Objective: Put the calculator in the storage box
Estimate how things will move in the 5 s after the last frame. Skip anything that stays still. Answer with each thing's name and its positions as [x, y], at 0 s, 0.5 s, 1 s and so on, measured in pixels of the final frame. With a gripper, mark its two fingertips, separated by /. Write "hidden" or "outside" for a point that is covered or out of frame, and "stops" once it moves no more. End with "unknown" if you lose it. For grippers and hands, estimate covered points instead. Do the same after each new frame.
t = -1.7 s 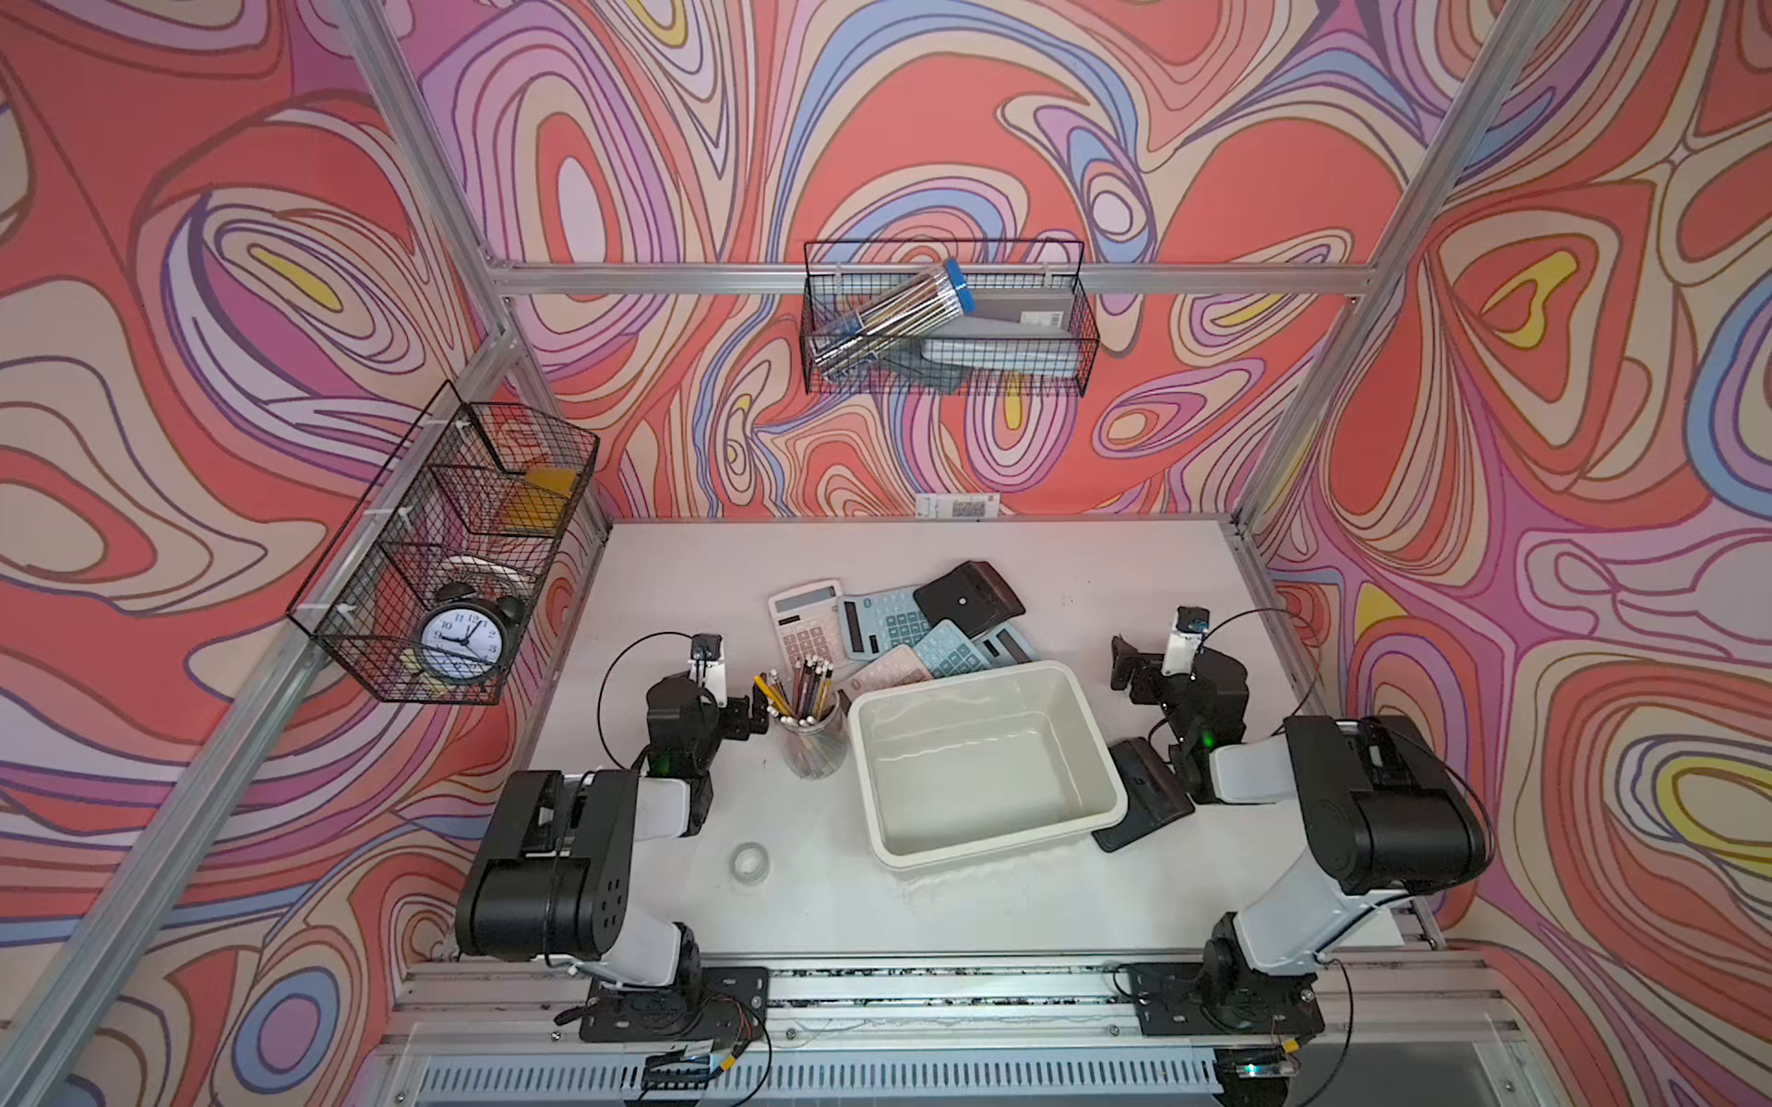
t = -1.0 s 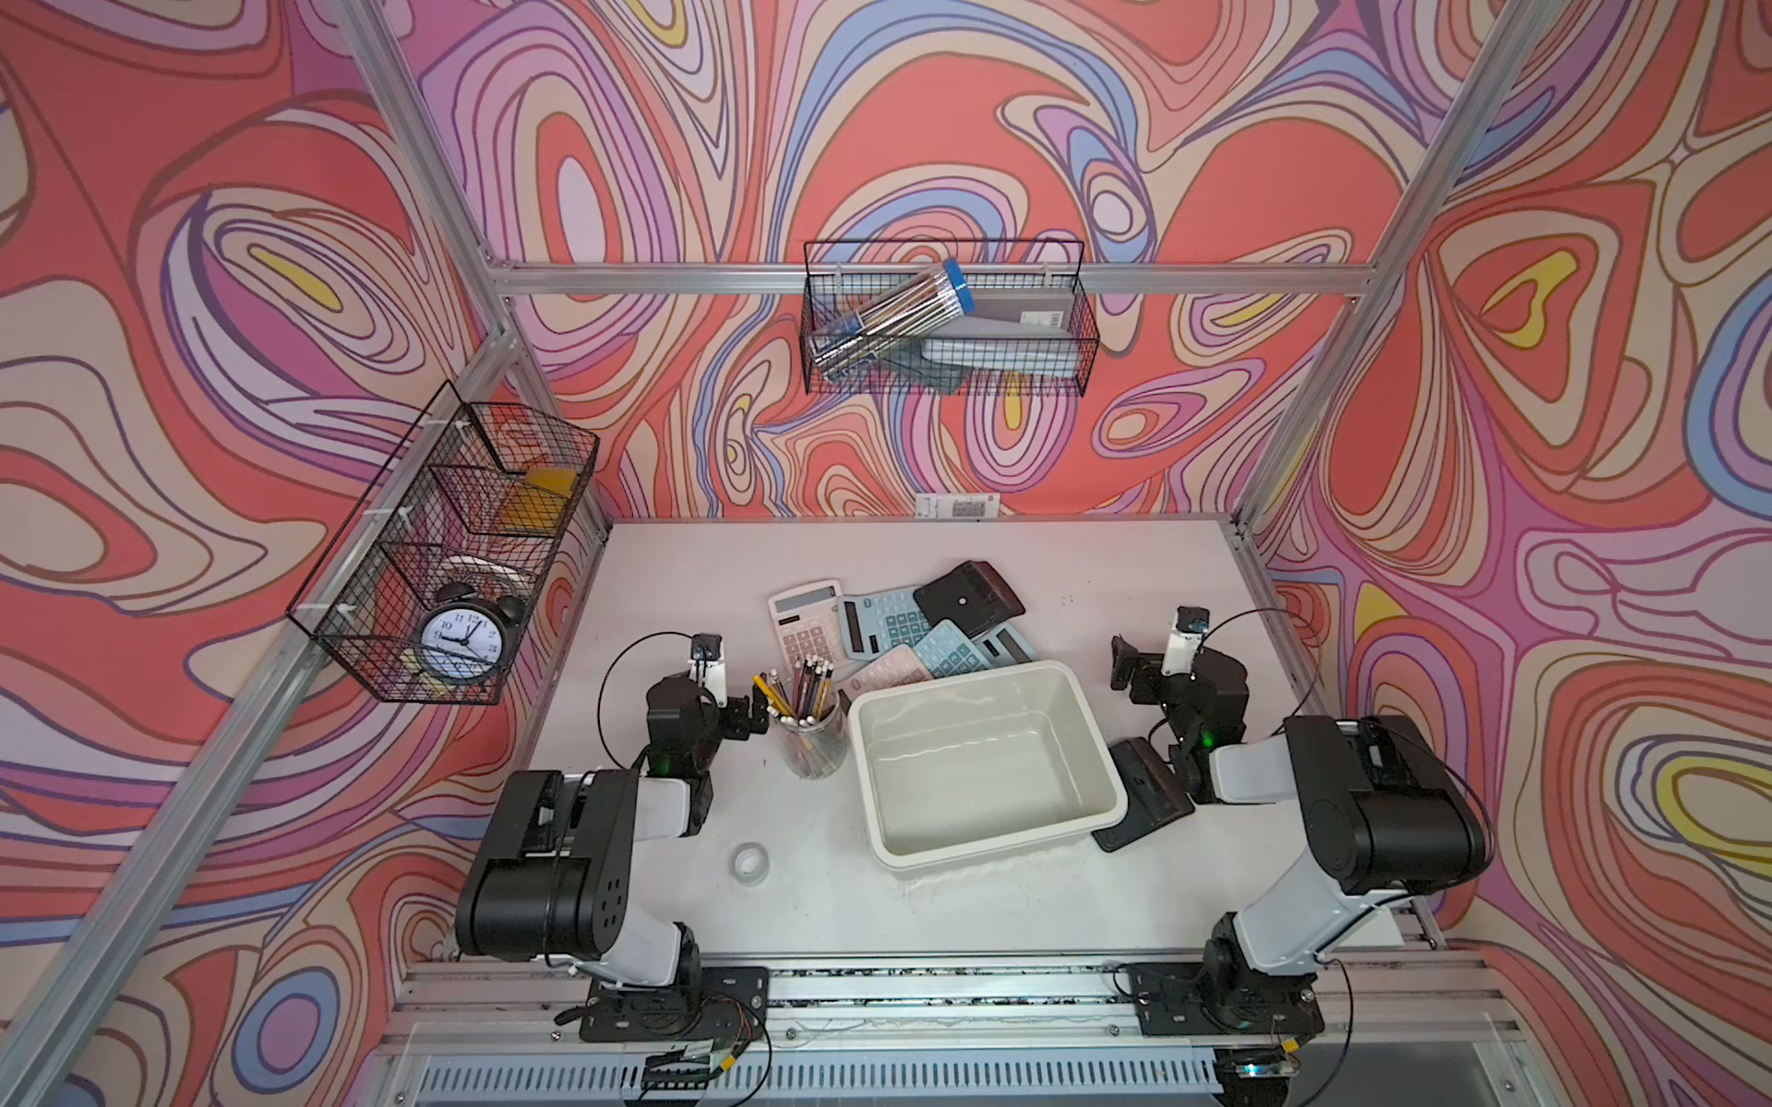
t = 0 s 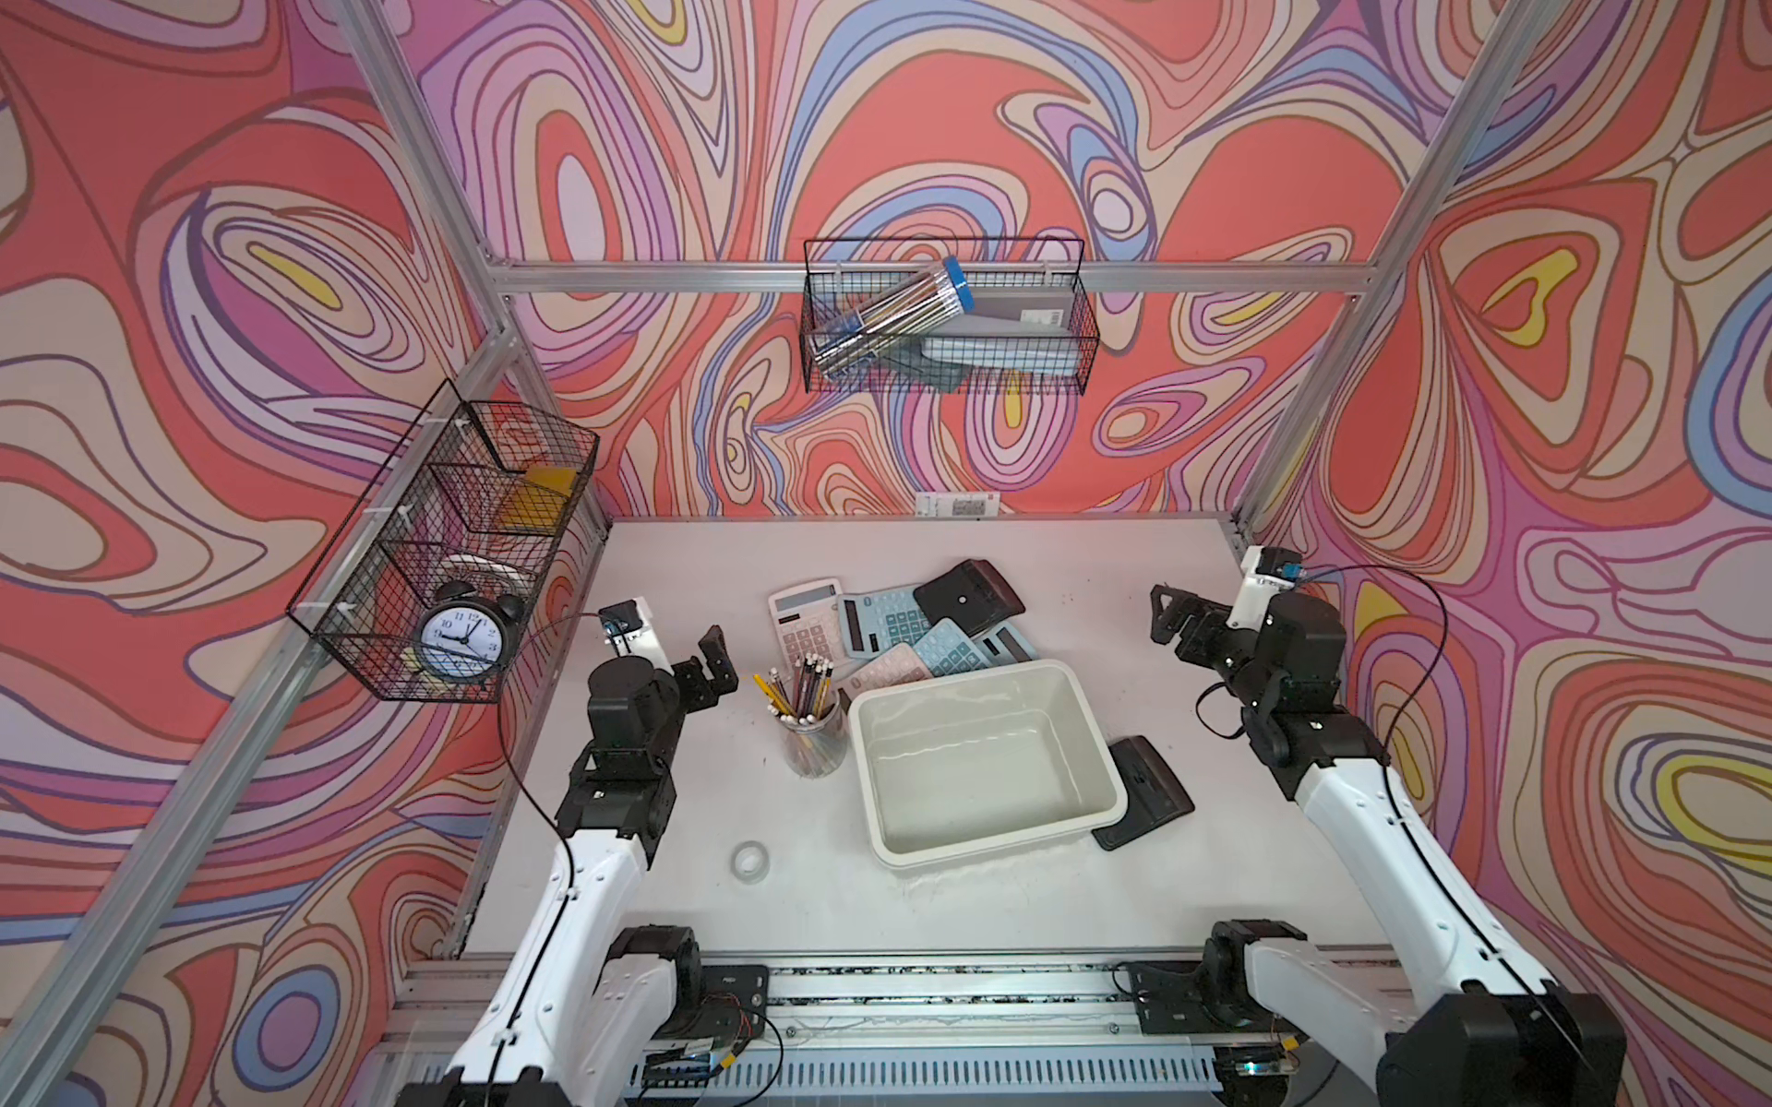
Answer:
robot's left gripper: [648, 652]/[718, 632] [687, 705]/[739, 673] [709, 766]/[755, 724] [724, 792]/[775, 759] [730, 798]/[782, 766] [746, 798]/[800, 772] [769, 812]/[826, 795] [798, 804]/[866, 798] [827, 798]/[896, 797] [863, 807]/[931, 816] [868, 798]/[936, 808]
robot's right gripper: [1156, 592]/[1221, 612] [1125, 653]/[1175, 679] [1098, 694]/[1144, 720] [1072, 755]/[1122, 780] [1045, 795]/[1096, 827] [1049, 761]/[1089, 786] [1068, 696]/[1120, 723] [1060, 708]/[1126, 742] [1043, 754]/[1111, 789] [1005, 789]/[1054, 815] [1038, 761]/[1062, 775]

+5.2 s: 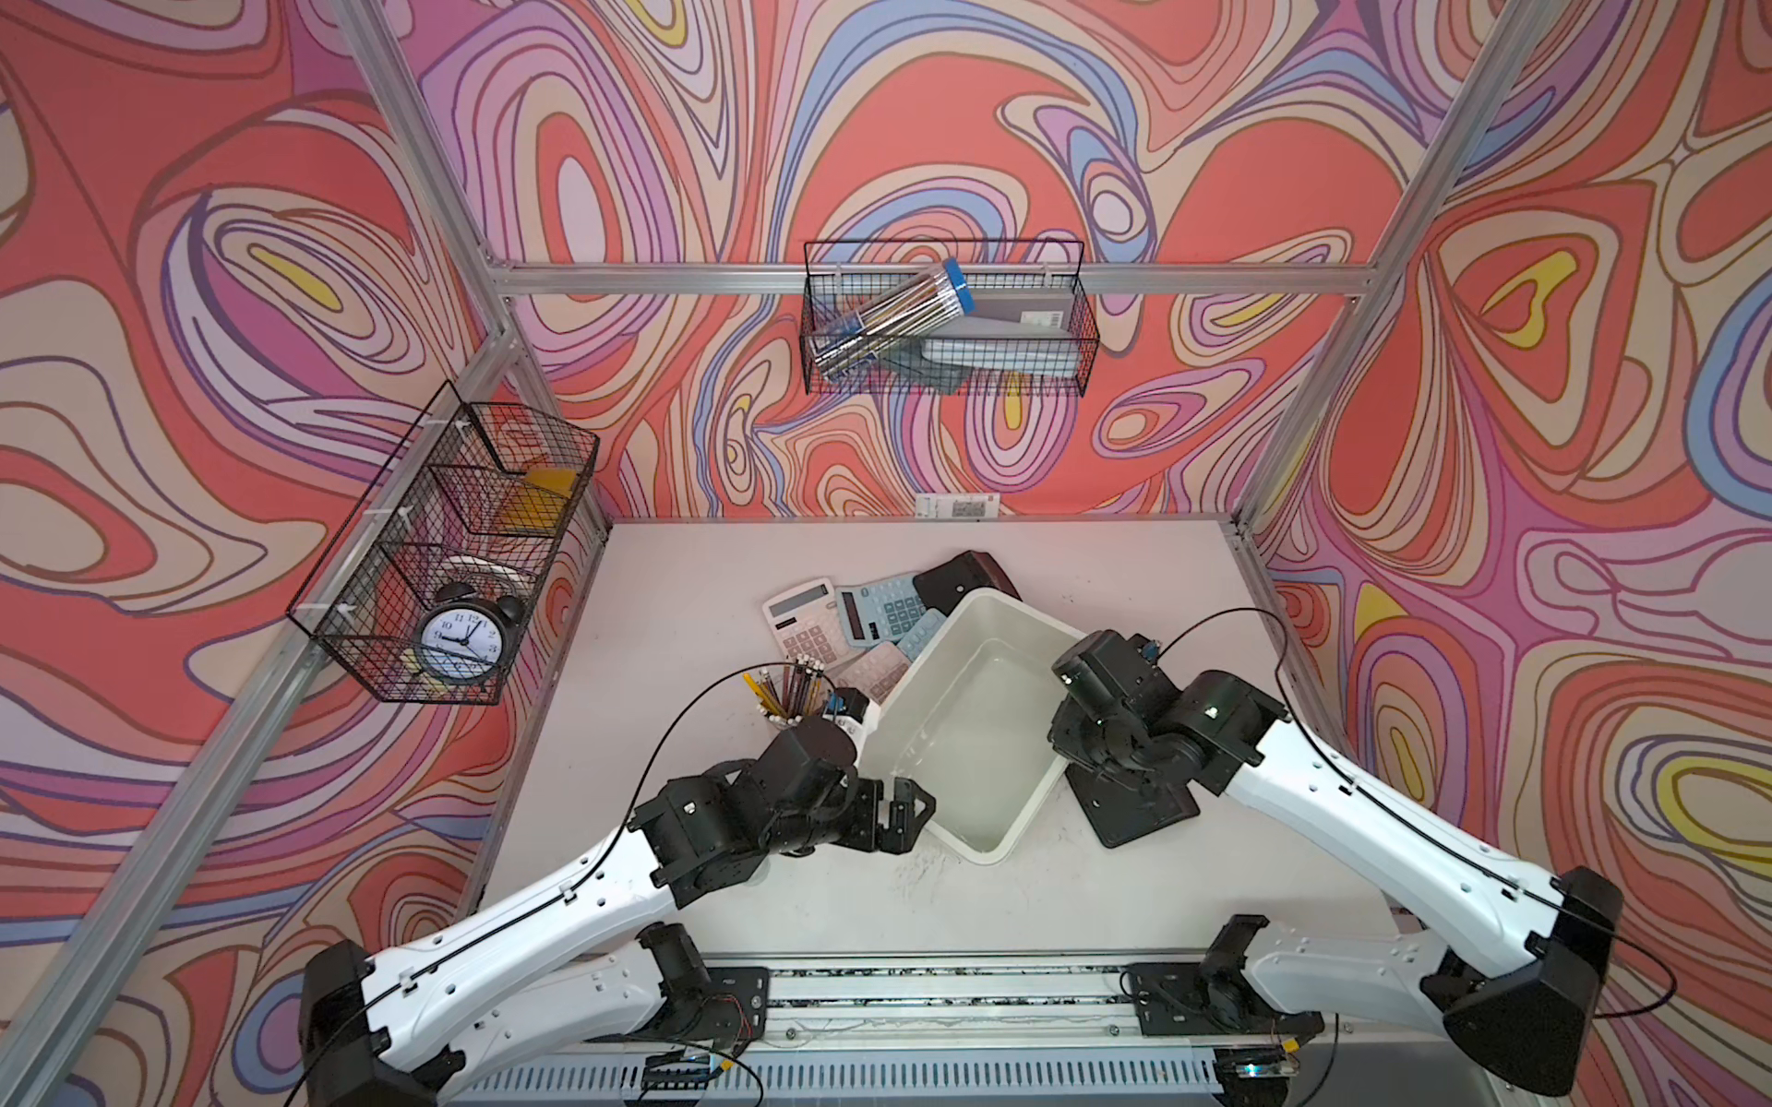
white plastic storage box: [983, 725] [1016, 742] [1019, 737] [1033, 720] [1088, 655] [1124, 631] [1150, 626] [1154, 625] [1150, 620] stops
robot's left gripper: [865, 794]/[933, 805] [859, 781]/[927, 793] [880, 767]/[951, 785] [913, 781]/[976, 798] [910, 743]/[978, 764] [895, 741]/[965, 762] [895, 742]/[965, 765] [917, 746]/[986, 766] [940, 744]/[1007, 764] stops
robot's right gripper: [1059, 732]/[1078, 743] [1123, 670]/[1162, 693] [1067, 733]/[1124, 767] [1079, 757]/[1095, 767] [1149, 680]/[1159, 686] [1210, 654]/[1220, 658] [1212, 608]/[1252, 620] [1203, 634]/[1275, 667] [1211, 641]/[1225, 646] [1196, 626]/[1244, 639] [1200, 655]/[1270, 696]

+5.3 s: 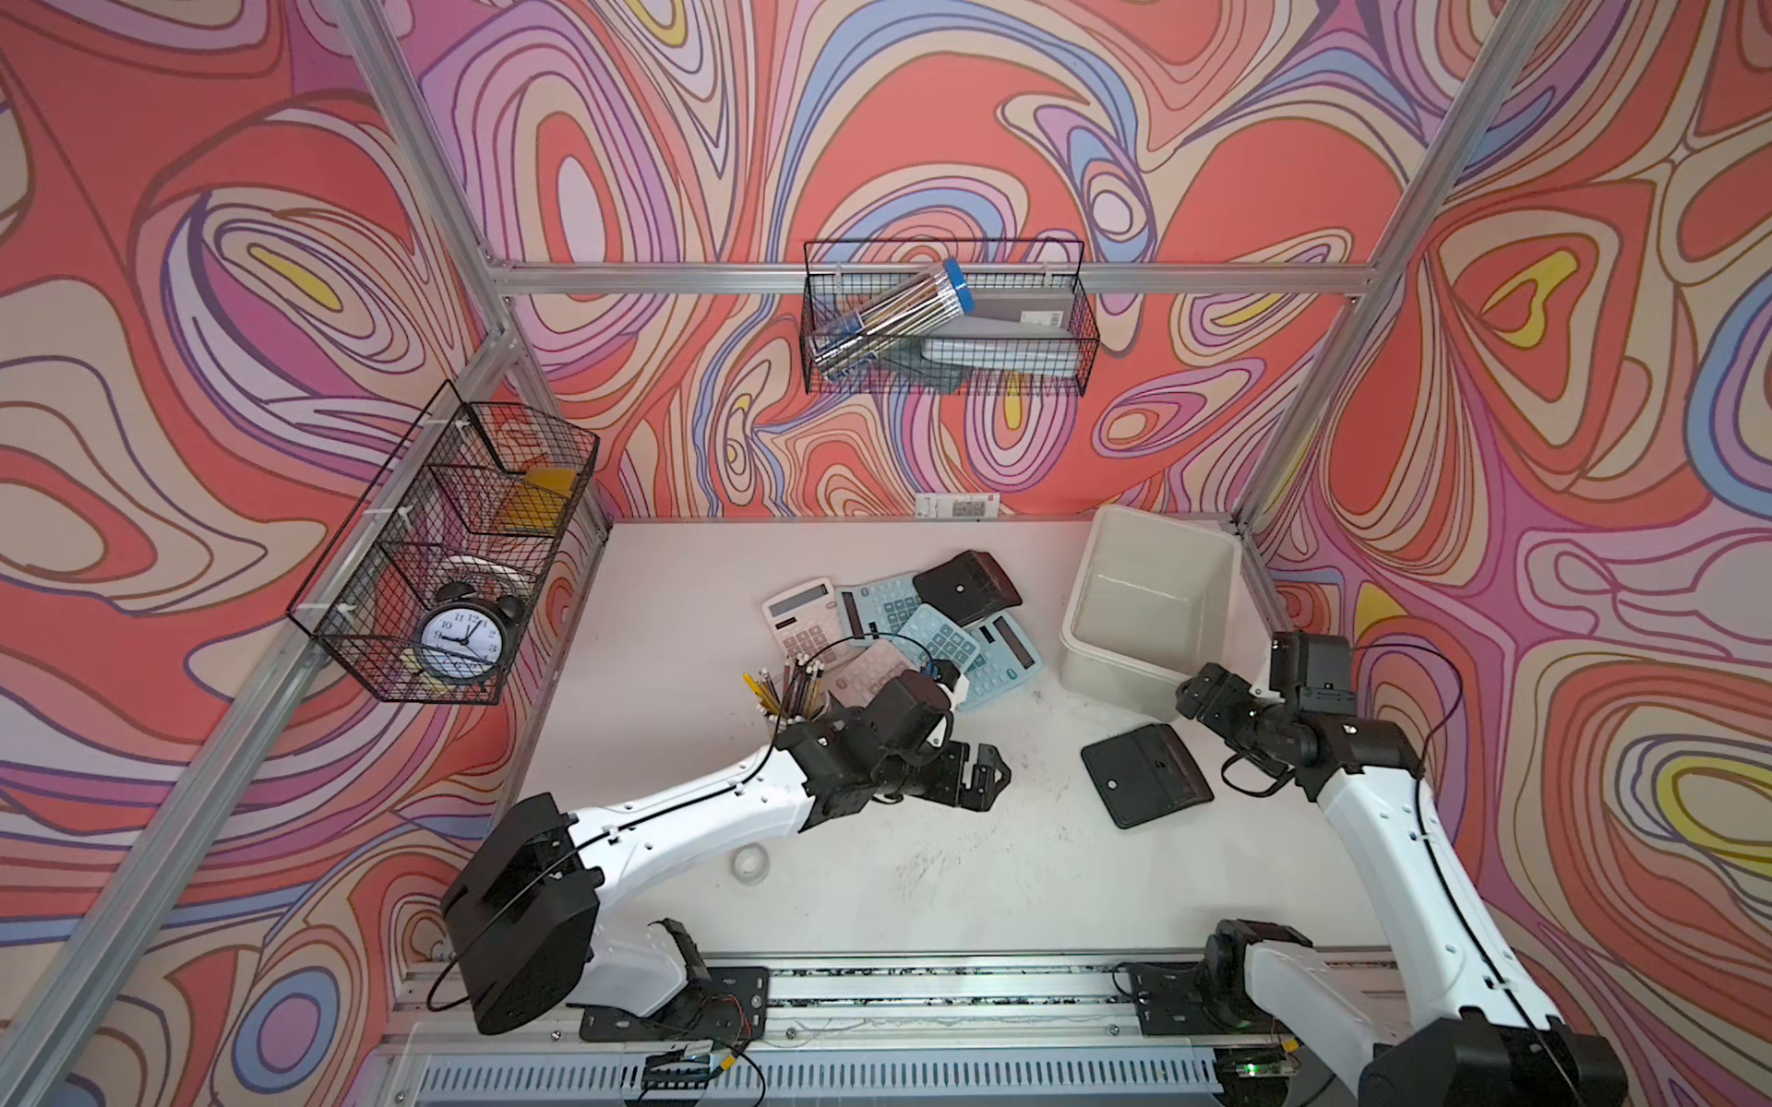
black calculator: [1146, 778] [1129, 777] [1076, 775] [1037, 774] [1033, 773] [1029, 771] [1026, 764] [1022, 760] [1019, 758] stops
robot's left gripper: [944, 764]/[1008, 778] [949, 762]/[1012, 774] [948, 763]/[1011, 775] [940, 780]/[1003, 790] [944, 786]/[999, 792] [965, 788]/[999, 790] [968, 787]/[998, 788] [982, 793]/[1010, 794] [967, 765]/[1001, 769] stops
robot's right gripper: [1183, 691]/[1241, 733] [1151, 734]/[1200, 776] [1074, 774]/[1114, 804] [1055, 773]/[1102, 802] [1055, 765]/[1109, 797] [1038, 751]/[1079, 779] [1040, 752]/[1071, 779] [1032, 743]/[1055, 767] [1058, 760]/[1099, 785] [1029, 744]/[1066, 766] [1027, 744]/[1059, 771]

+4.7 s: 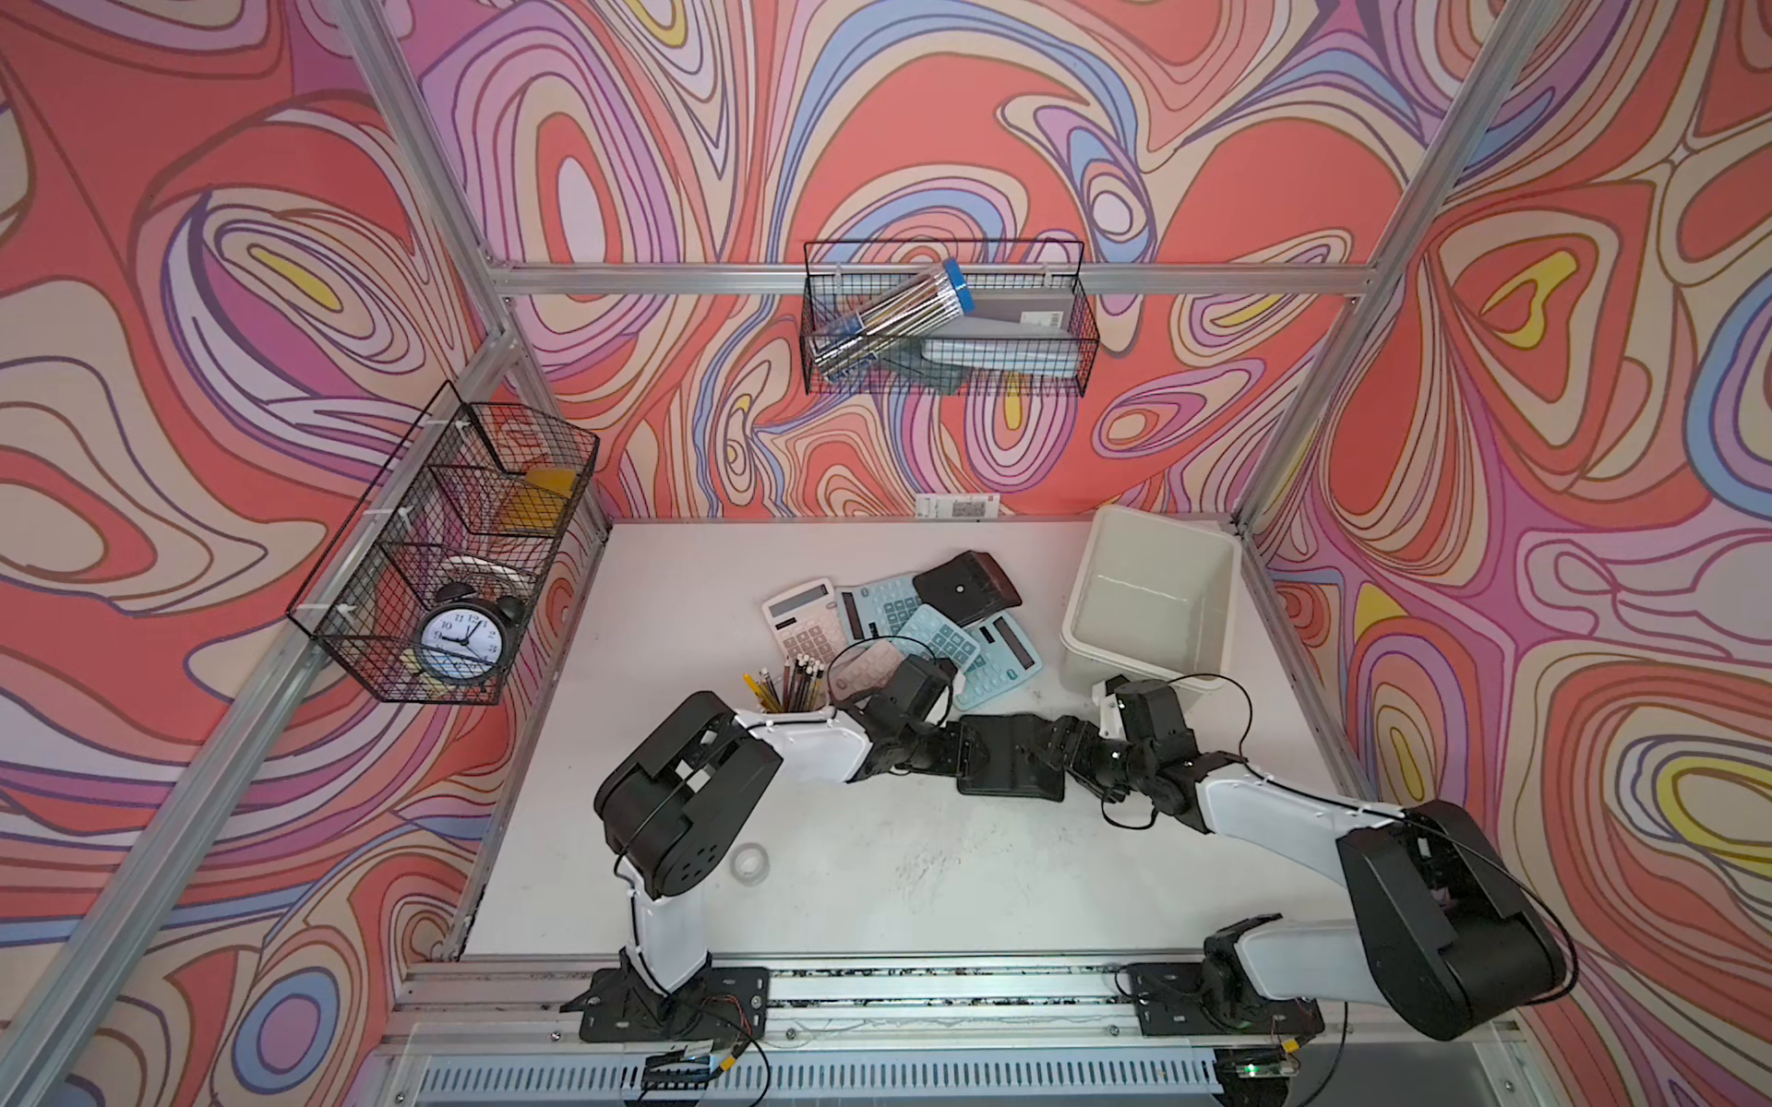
black calculator: [1013, 756] [1006, 747] [1001, 741] [995, 743] [993, 746] [1006, 736] [1037, 681] [1088, 603] [1121, 576] [1138, 573] [1136, 584]
robot's left gripper: [958, 759]/[991, 761] [952, 757]/[982, 758] [957, 772]/[985, 769] [964, 790]/[990, 789] [958, 794]/[984, 793] [954, 778]/[980, 778] [915, 731]/[963, 736] [890, 718]/[953, 724] [891, 726]/[953, 736] stops
robot's right gripper: [1027, 743]/[1062, 767] [1028, 728]/[1057, 756] [1024, 693]/[1046, 718] [988, 715]/[1008, 738] [995, 741]/[1010, 753] [1007, 732]/[1018, 737] [1032, 666]/[1043, 669] [1084, 594]/[1097, 597] [1116, 568]/[1132, 570] [1144, 562]/[1158, 565] [1134, 569]/[1147, 571]

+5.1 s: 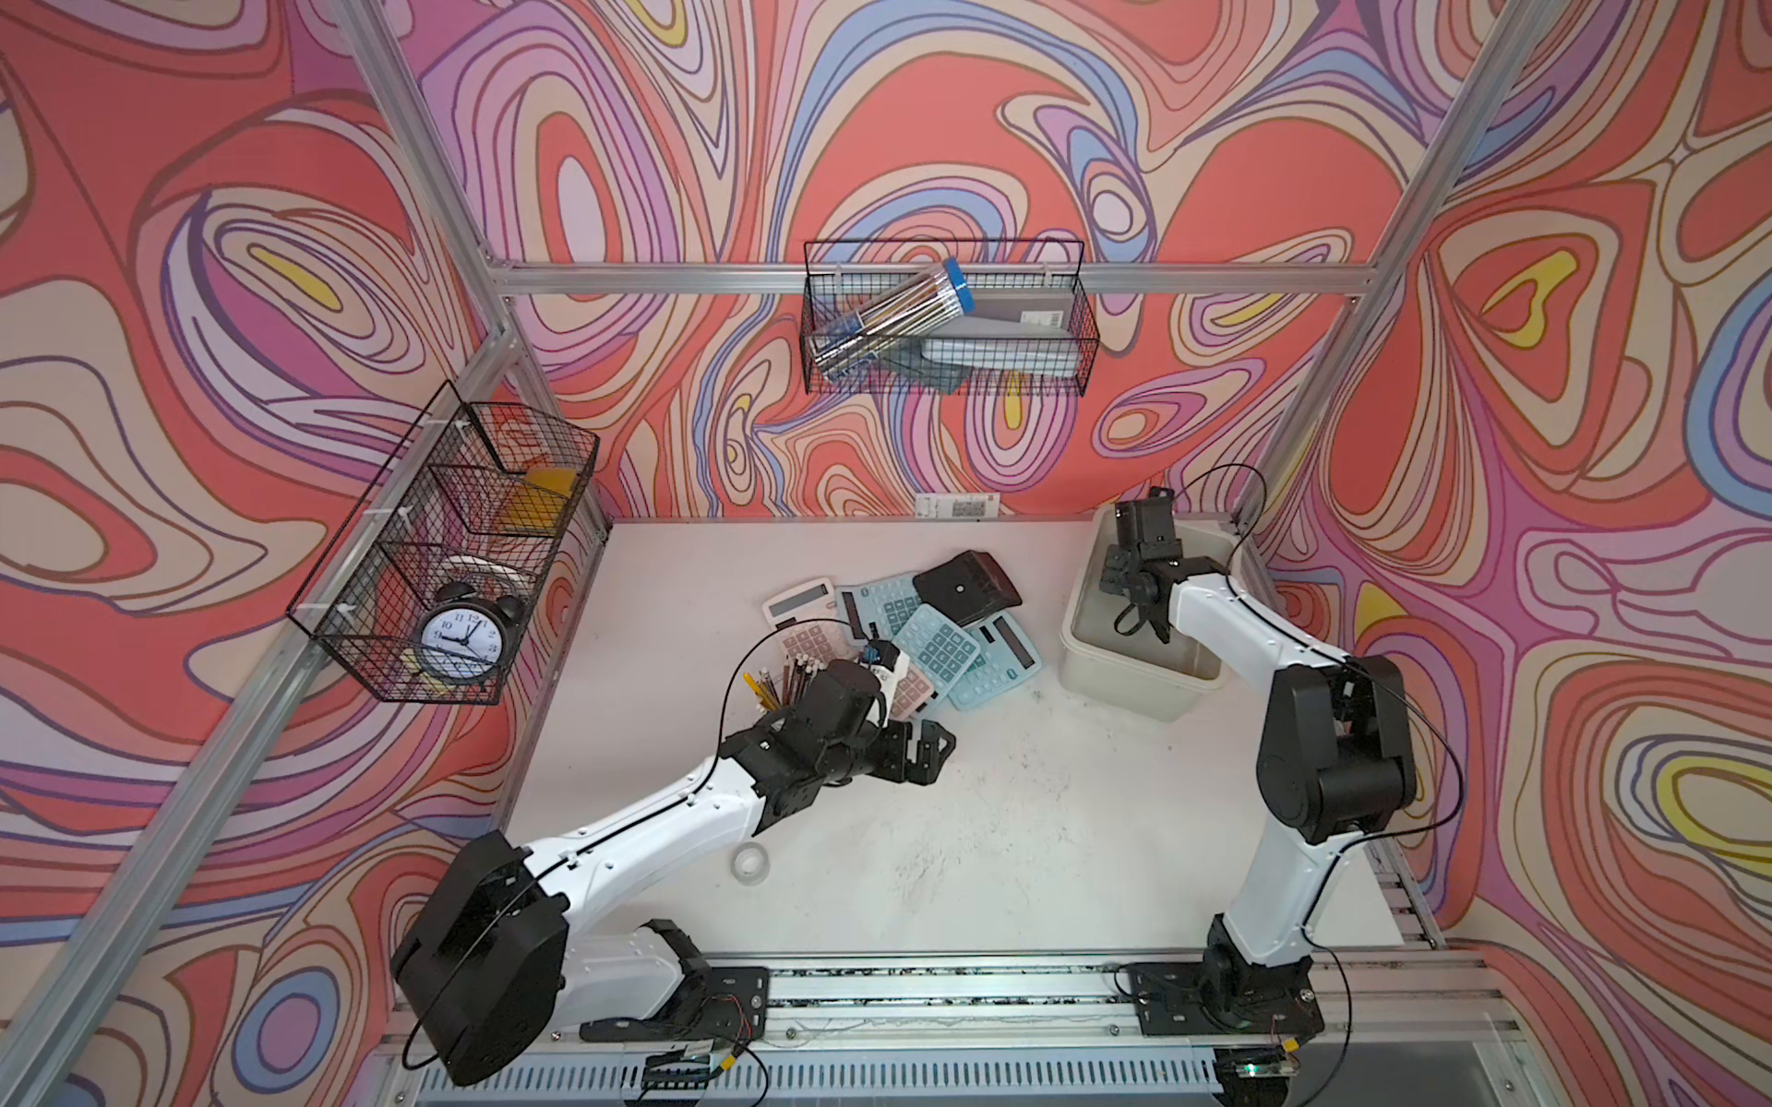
white plastic storage box: [1152, 612] [1152, 612] [1152, 612] [1150, 620] [1145, 640] [1143, 676] stops
black calculator: [1135, 587] [1136, 612] [1138, 621] [1135, 630] [1129, 648] [1123, 679] stops
robot's left gripper: [893, 730]/[954, 743] [893, 731]/[953, 744] [892, 730]/[953, 743] [889, 727]/[950, 741] [887, 725]/[948, 739] [886, 725]/[948, 739] [879, 720]/[941, 734] [873, 717]/[937, 731] [839, 697]/[908, 712] [758, 737]/[833, 734] [740, 772]/[795, 761]
robot's right gripper: [1131, 568]/[1144, 570] [1110, 570]/[1129, 575] [1098, 564]/[1123, 571] [1089, 589]/[1116, 597] [1086, 665]/[1112, 674] [1099, 717]/[1128, 726] [1089, 696]/[1113, 704] [1108, 665]/[1131, 674] [1104, 612]/[1128, 621] [967, 644]/[992, 645] [884, 696]/[902, 695]

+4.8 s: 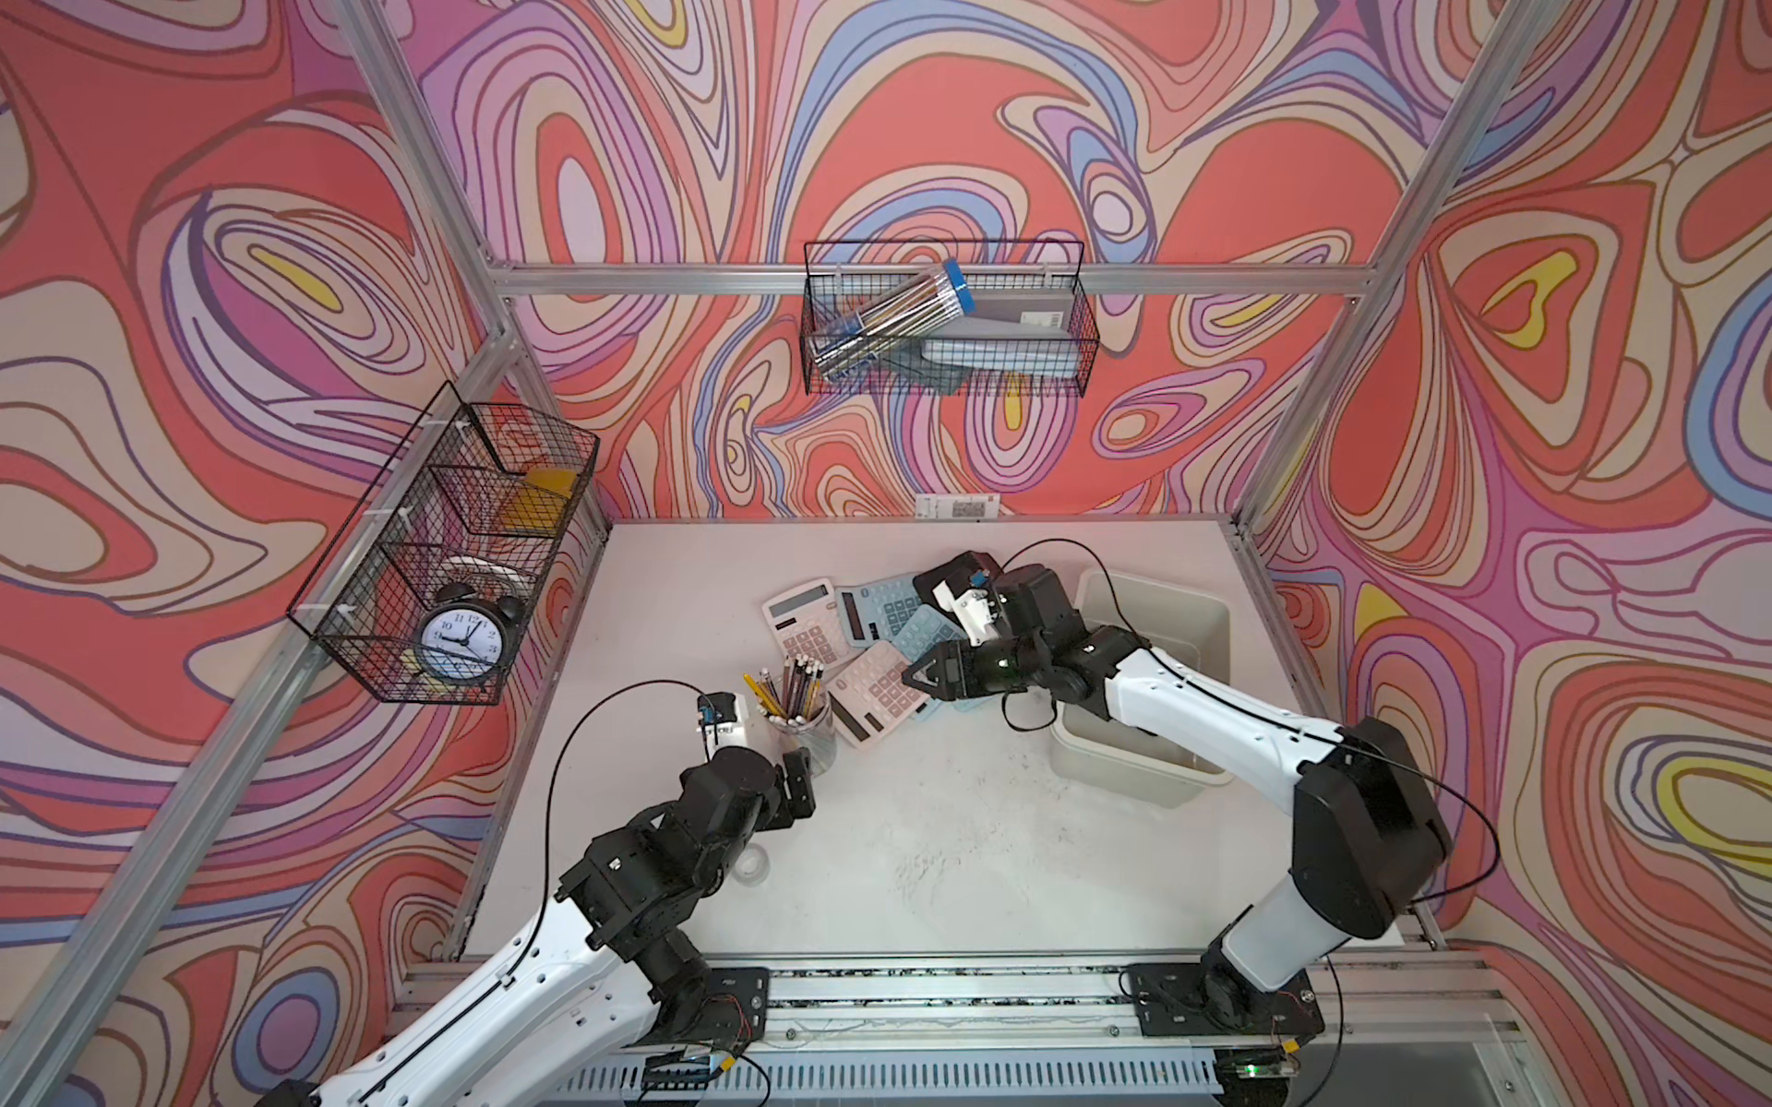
cup of pencils: [797, 728] [797, 728] [795, 728] [767, 728] [728, 728] [695, 728] stops
robot's left gripper: [739, 763]/[807, 753] [740, 786]/[778, 774] [740, 786]/[773, 772] [732, 786]/[765, 772] [721, 770]/[753, 756] [731, 766]/[766, 753] [762, 726]/[802, 713] [815, 723]/[866, 705] [830, 726]/[877, 703] [812, 736]/[862, 712] [846, 727]/[856, 721]
robot's right gripper: [905, 677]/[928, 675] [865, 721]/[877, 720] [834, 736]/[845, 737] [807, 739]/[818, 740] [771, 743]/[782, 744] [743, 747]/[754, 748] [792, 706]/[808, 707] [901, 677]/[922, 682] [924, 674]/[946, 679] [930, 672]/[951, 676] [945, 664]/[967, 667]

